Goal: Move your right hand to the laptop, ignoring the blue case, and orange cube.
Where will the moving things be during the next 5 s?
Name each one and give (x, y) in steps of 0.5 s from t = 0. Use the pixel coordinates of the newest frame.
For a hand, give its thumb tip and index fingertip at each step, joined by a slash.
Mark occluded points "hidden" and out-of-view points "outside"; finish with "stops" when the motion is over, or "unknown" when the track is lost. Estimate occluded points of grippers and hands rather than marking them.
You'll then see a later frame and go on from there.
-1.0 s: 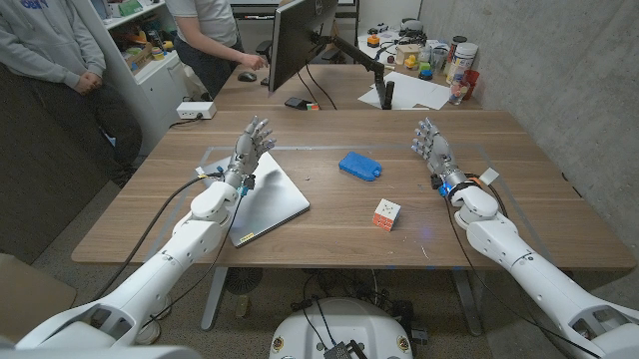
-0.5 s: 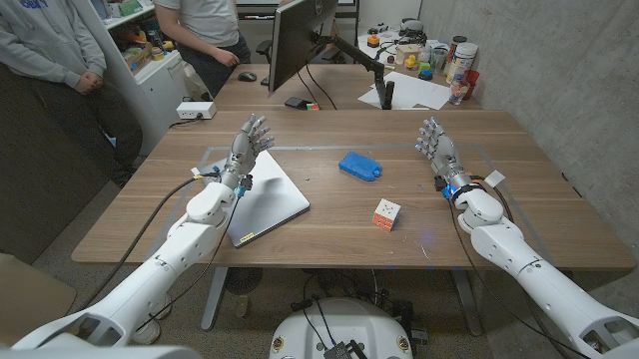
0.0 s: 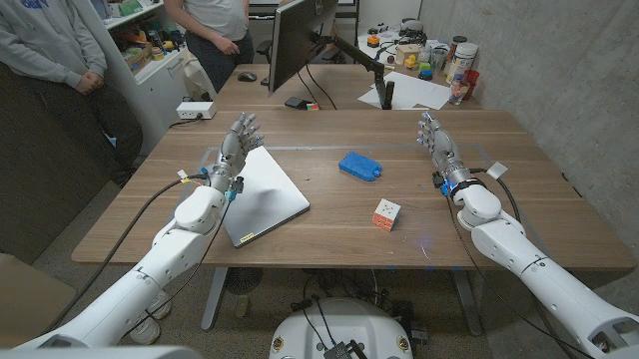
left robot hand: (243, 114)/(254, 116) (216, 117)/(226, 118) (186, 122)/(199, 119) (166, 124)/(179, 121) (150, 125)/(165, 121) (135, 126)/(150, 121) (126, 127)/(143, 122) (123, 129)/(140, 124) (120, 130)/(139, 125) (119, 131)/(139, 125) (116, 132)/(137, 127)
right robot hand: (427, 113)/(422, 114) (404, 110)/(403, 101) (350, 106)/(358, 94) (300, 123)/(308, 102) (263, 146)/(269, 121) (225, 170)/(230, 141) (202, 182)/(206, 153) (193, 183)/(198, 157) (194, 186)/(195, 160) (199, 196)/(196, 169) (204, 202)/(200, 179)

